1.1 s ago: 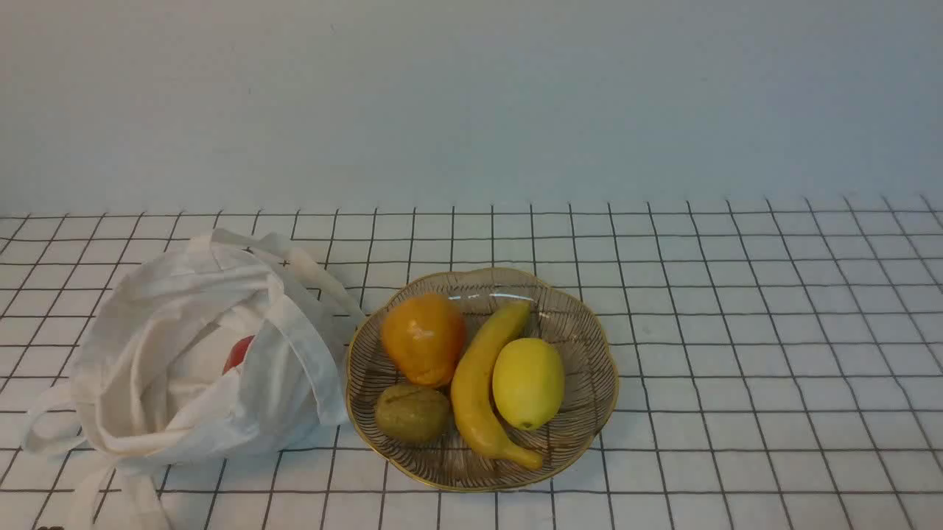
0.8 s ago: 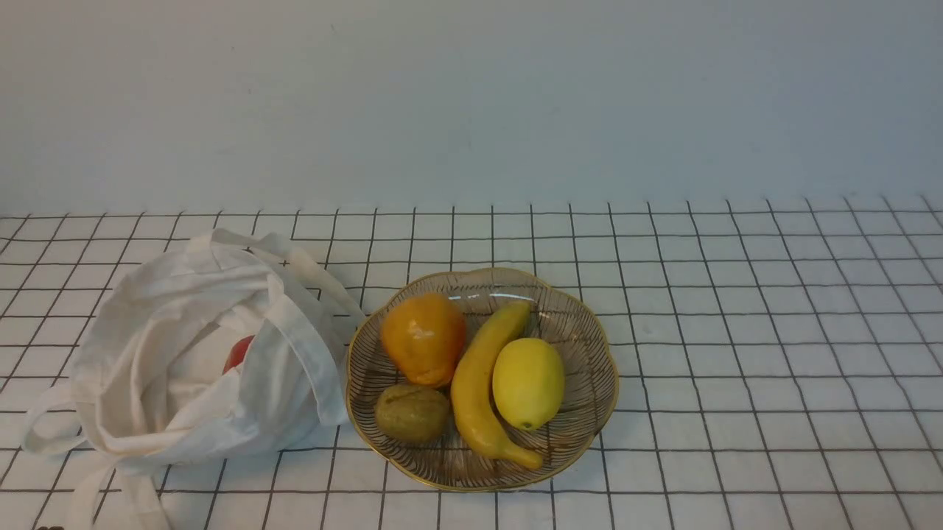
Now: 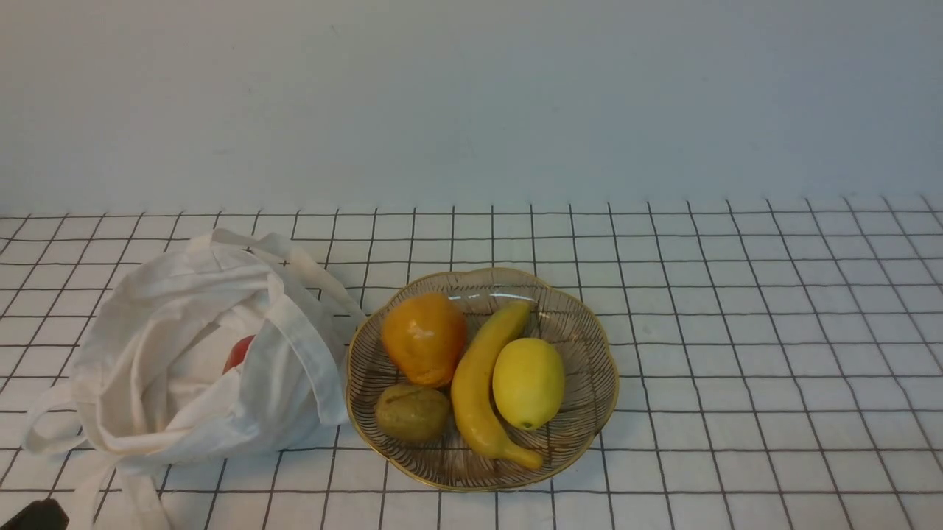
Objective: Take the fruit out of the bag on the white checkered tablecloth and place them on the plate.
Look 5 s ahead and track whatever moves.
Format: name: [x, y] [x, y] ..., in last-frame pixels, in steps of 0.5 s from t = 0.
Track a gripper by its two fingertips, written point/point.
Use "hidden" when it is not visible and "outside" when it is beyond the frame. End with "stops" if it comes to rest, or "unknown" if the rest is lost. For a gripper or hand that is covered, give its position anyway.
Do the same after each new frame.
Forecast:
red apple: [259, 371] [259, 371] [259, 371] [259, 371] [259, 374] [258, 376] [258, 379] [247, 368] [193, 302] [290, 275] [491, 299]
robot's left gripper: [54, 521]/[54, 521] outside [113, 444]/[113, 444] [171, 340]/[171, 340] [214, 331]/[236, 328] [220, 358]/[284, 344] [230, 370]/[292, 354] [227, 370]/[285, 359] [143, 283]/[212, 282] [308, 200]/[376, 206] [459, 270]/[516, 282]

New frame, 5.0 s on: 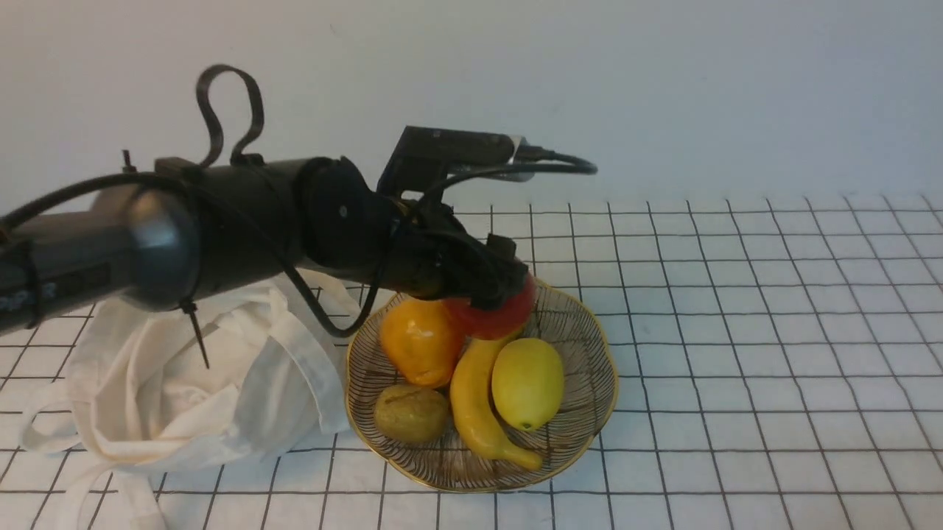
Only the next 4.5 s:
robot's left gripper: [459, 270]/[516, 282] [455, 264]/[525, 283] [438, 137]/[447, 142] [163, 92]/[163, 92] outside outside outside outside stops

